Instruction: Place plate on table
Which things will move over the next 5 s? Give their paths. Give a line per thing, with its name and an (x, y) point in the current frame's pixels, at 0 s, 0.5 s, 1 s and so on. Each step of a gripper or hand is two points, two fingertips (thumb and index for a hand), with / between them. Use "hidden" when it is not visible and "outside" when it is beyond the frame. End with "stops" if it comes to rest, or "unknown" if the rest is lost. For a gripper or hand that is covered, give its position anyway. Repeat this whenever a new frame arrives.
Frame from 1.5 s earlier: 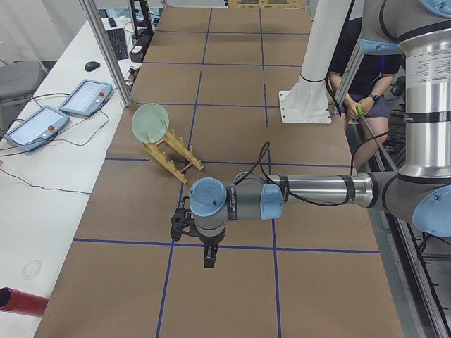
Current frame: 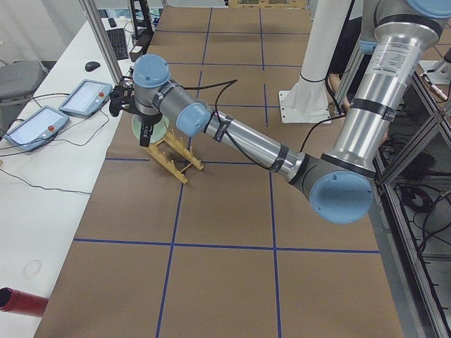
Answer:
pale green plate: (150, 123) (150, 123) (150, 123) (150, 123) (150, 123) (149, 124) (145, 118) (140, 110) (145, 103) (173, 98) (195, 100)
green-handled stick: hidden hidden (355, 139) (363, 129) (377, 109) (391, 90) (395, 83) (396, 80) (391, 79) (375, 82) (363, 87)
robot gripper: (144, 146)/(145, 143) (150, 134)/(152, 131) (156, 122)/(159, 118) (158, 116)/(161, 113) (155, 115)/(158, 113) (153, 115)/(155, 113) (148, 108)/(150, 106) (143, 99)/(145, 97) (147, 90)/(149, 88) (172, 82)/(174, 79) (194, 84)/(196, 81)
human hand on the left: outside outside (357, 111)/(354, 120) (358, 110)/(356, 119) (359, 108)/(358, 117) (361, 106)/(360, 115) (362, 105)/(361, 114) stops

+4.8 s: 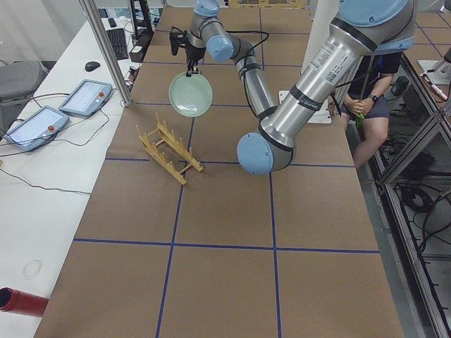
pale green plate: (190, 94) (202, 109) (212, 122) (215, 133) (214, 137) stops
green-handled stick: (365, 84) (360, 92) (359, 93) (359, 92) (359, 91) (359, 90) (359, 86) (357, 79) (356, 72) (357, 72) (359, 81)
robot gripper: (188, 77)/(190, 74) (205, 96)/(206, 93) (218, 112)/(219, 110) (222, 119)/(222, 117) (216, 112)/(214, 109) (201, 96)/(199, 93) (171, 86)/(169, 83) (160, 124)/(156, 120) (150, 165)/(145, 161) (182, 251)/(180, 247) (185, 259)/(185, 255)

